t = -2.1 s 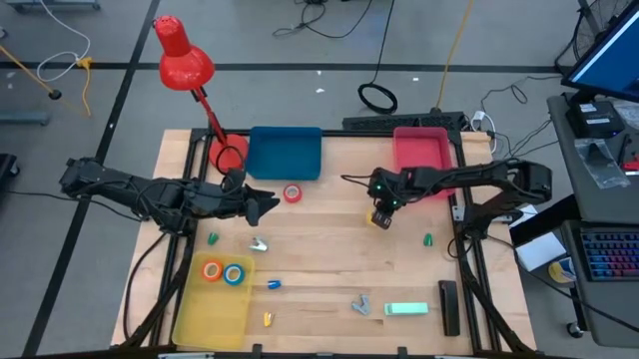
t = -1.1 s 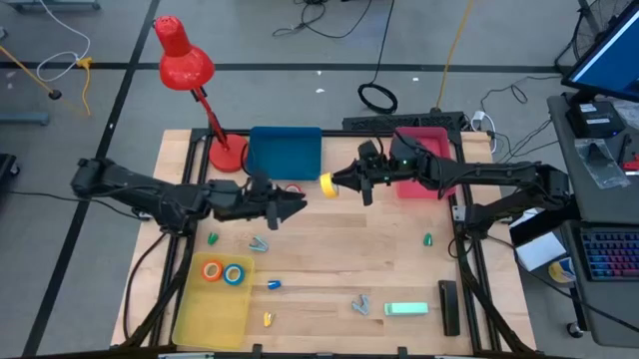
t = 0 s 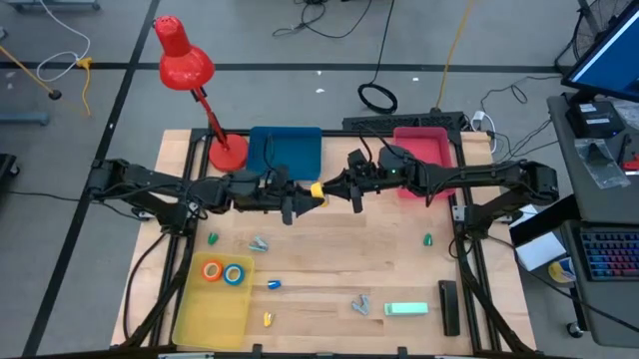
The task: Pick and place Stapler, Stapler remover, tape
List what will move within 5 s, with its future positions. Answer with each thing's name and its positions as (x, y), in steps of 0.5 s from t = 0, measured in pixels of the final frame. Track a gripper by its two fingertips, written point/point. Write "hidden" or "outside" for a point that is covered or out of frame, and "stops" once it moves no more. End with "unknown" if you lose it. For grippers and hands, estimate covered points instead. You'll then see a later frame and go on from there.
yellow tape roll: (318, 194) (283, 238) (225, 279) (206, 296) (204, 298) stops
robot's left gripper: (325, 197)/(326, 201) (288, 248)/(289, 249) (242, 295)/(244, 295) (216, 301)/(218, 301) (212, 301)/(214, 302) (205, 303)/(212, 304) (209, 301)/(219, 301) (247, 272)/(254, 269) (281, 212)/(286, 213) (294, 201)/(300, 205) (293, 190)/(298, 197)
robot's right gripper: (321, 188)/(321, 187) (326, 200)/(326, 192) (326, 196)/(327, 187) (326, 196)/(327, 186) (326, 196)/(327, 187) (326, 196)/(327, 186) (326, 196)/(327, 186) (327, 196)/(327, 186) (334, 180)/(335, 170) (350, 163)/(351, 152) (367, 146)/(369, 135)

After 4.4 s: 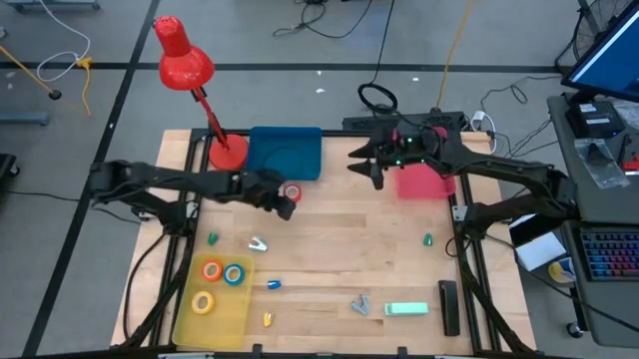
red tape roll: (293, 193) hidden hidden hidden hidden hidden hidden (230, 310) (228, 308) (226, 305) (224, 304)
robot's left gripper: (292, 204)/(298, 207) (290, 192)/(295, 199) (293, 195)/(297, 202) (292, 200)/(296, 206) (289, 208)/(290, 209) (267, 248)/(269, 249) (244, 300)/(246, 300) (234, 312)/(235, 313) (236, 308)/(237, 309) (231, 306)/(233, 306) (227, 303)/(232, 304)
robot's right gripper: (347, 166)/(349, 156) (363, 147)/(366, 137) (372, 148)/(375, 138) stops

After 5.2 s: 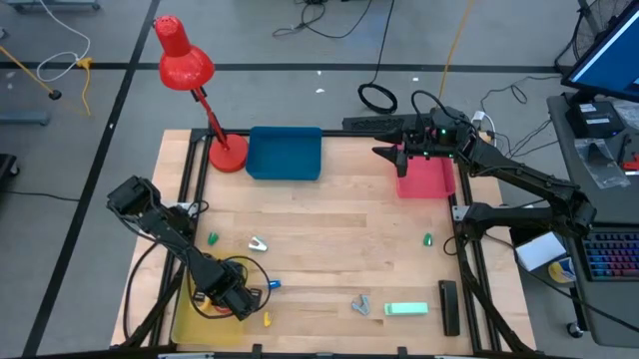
robot's left gripper: (226, 303)/(232, 304) (230, 297)/(236, 298) (243, 275)/(248, 275) (263, 247)/(267, 248) (210, 231)/(216, 232) (211, 228)/(218, 229) (204, 230)/(220, 234) (208, 235)/(224, 237) (226, 229)/(242, 227) (247, 207)/(261, 206) (204, 225)/(220, 227)

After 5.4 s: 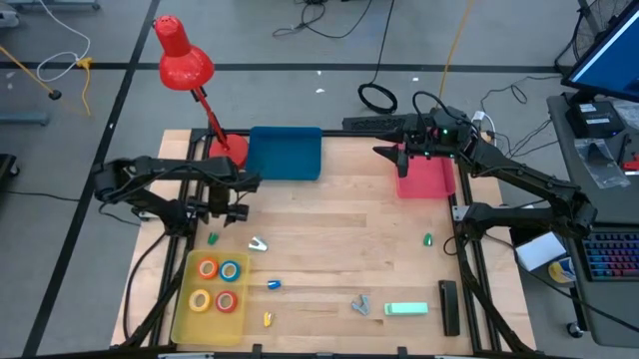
green staple remover: (213, 238) (213, 238) (213, 238) (215, 238) (215, 238) (214, 238) (213, 238) (212, 237) (212, 241) (217, 240) (225, 234)
robot's left gripper: (206, 226)/(222, 228) (203, 232)/(218, 236) (201, 235)/(216, 240) (207, 235)/(222, 240) (204, 233)/(219, 239) (207, 236)/(222, 241) (208, 236)/(223, 241) (207, 234)/(216, 237) (212, 239)/(220, 242) (218, 237)/(226, 239) (229, 220)/(237, 222)

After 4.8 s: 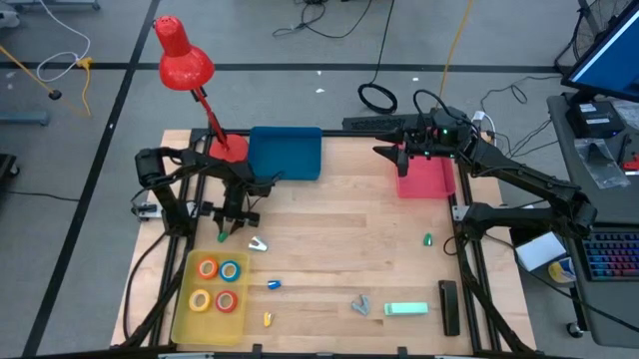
green staple remover: (223, 236) (227, 230) (226, 231) (226, 231) (225, 229) (222, 224) hidden hidden (272, 159) stops
robot's left gripper: (224, 231)/(232, 233) (229, 218)/(237, 220) (213, 222)/(224, 226) (218, 229)/(231, 232) (221, 231)/(228, 233) (218, 230)/(222, 230) (273, 172)/(276, 171) (290, 149)/(293, 149) (276, 153)/(279, 155) (269, 162)/(272, 163) (266, 161)/(276, 165)

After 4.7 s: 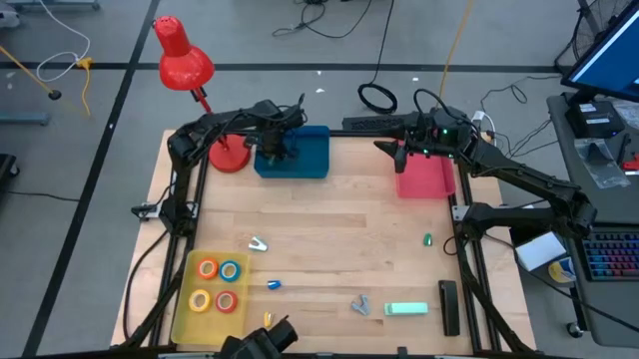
robot's left gripper: (267, 162)/(274, 164) (267, 156)/(277, 159) (283, 180)/(289, 188) (278, 233)/(282, 244) (281, 262)/(287, 273) (275, 278)/(281, 295) (268, 278)/(274, 294) (270, 281)/(275, 296) (273, 284)/(274, 288) (293, 227)/(295, 230) (277, 155)/(280, 157)

